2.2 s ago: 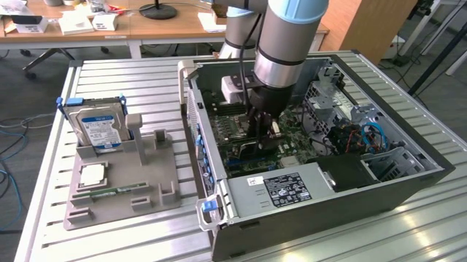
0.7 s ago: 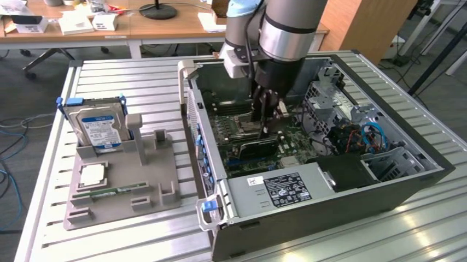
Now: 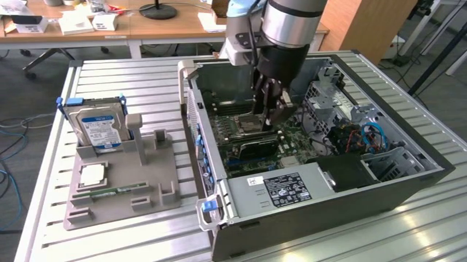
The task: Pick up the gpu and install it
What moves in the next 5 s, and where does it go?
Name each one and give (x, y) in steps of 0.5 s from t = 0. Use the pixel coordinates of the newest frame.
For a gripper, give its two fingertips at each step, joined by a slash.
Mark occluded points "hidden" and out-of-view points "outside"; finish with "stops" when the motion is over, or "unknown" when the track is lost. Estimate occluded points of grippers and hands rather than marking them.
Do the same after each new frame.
gripper: (256, 116)/(264, 131) (258, 110)/(266, 126) (258, 109)/(266, 124) (258, 109)/(266, 124) (258, 109)/(266, 124) (259, 111)/(265, 123) (261, 115)/(263, 119) (262, 117)/(262, 117) (262, 117)/(262, 117) (261, 119)/(261, 119) (260, 122)/(260, 122)

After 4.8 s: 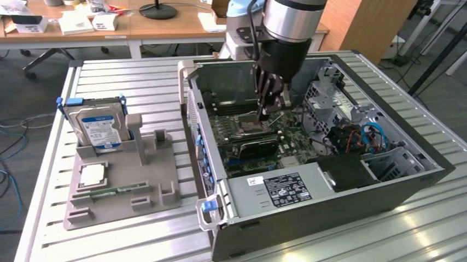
gripper: (261, 121)/(261, 121) (260, 124)/(260, 124) (259, 127)/(259, 127) (258, 130)/(258, 130) (258, 131)/(258, 131) (258, 132)/(258, 132) (258, 133)/(258, 133) (257, 136)/(257, 136) (257, 136)/(257, 136) (256, 136)/(256, 136) (255, 139)/(255, 139)

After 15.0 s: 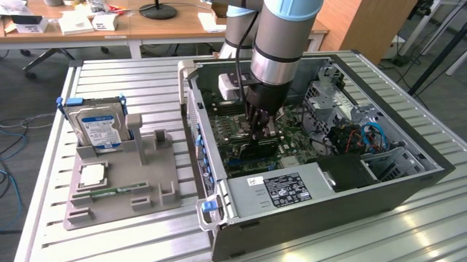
gripper: (252, 144)/(252, 144) (251, 144)/(251, 144) (251, 144)/(251, 144) (251, 144)/(251, 144) (251, 144)/(251, 144) (251, 144)/(251, 144) (251, 143)/(251, 143) (252, 140)/(252, 140) (253, 136)/(253, 136) (254, 131)/(254, 131) (255, 128)/(255, 128)

